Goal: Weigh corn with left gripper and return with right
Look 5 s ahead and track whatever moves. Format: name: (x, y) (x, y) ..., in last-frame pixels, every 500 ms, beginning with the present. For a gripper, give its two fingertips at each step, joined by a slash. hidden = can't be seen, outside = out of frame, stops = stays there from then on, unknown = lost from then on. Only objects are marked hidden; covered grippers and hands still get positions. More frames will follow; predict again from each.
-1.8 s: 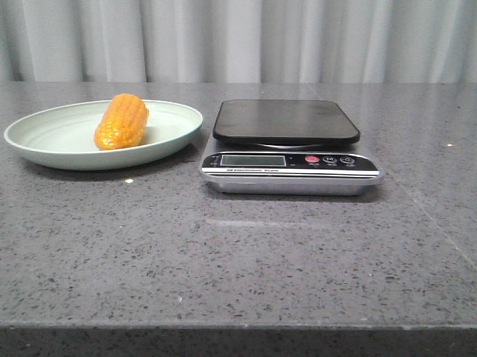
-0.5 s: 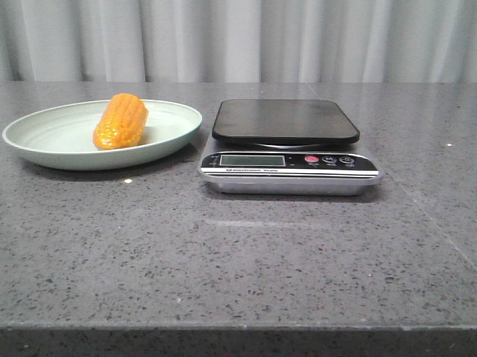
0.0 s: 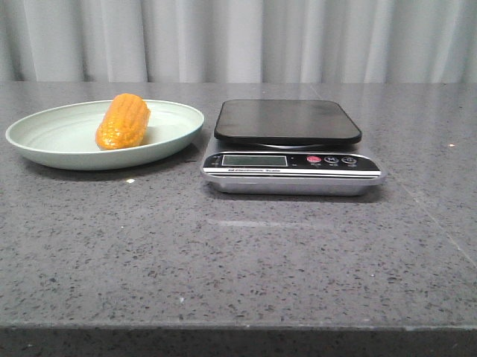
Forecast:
orange corn cob: (122, 121) (122, 121) (122, 121) (122, 121) (122, 121) (123, 121) (155, 83) (233, 86) (275, 95) (290, 98) (293, 98)
left gripper: outside outside outside (14, 34)/(91, 20) (70, 107)/(145, 107) (96, 131)/(158, 134) (135, 90)/(190, 99) (212, 97)/(267, 100) (247, 110)/(311, 107) (224, 60)/(291, 59) outside

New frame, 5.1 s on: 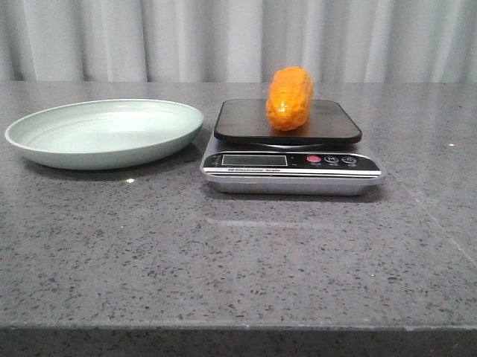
right gripper: outside outside outside outside outside outside outside outside outside (245, 40)/(328, 47) (259, 89)/(335, 92)

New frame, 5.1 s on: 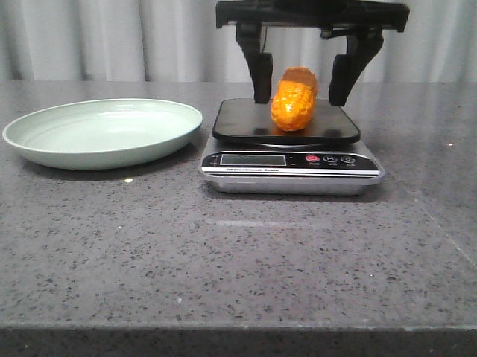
orange corn cob: (294, 100) (252, 94) (121, 94) (113, 122) (117, 122) stops
right gripper: (262, 102)/(337, 104) (224, 110)/(278, 113) (89, 103)/(153, 111) (72, 112)/(151, 123) outside outside outside outside outside outside outside

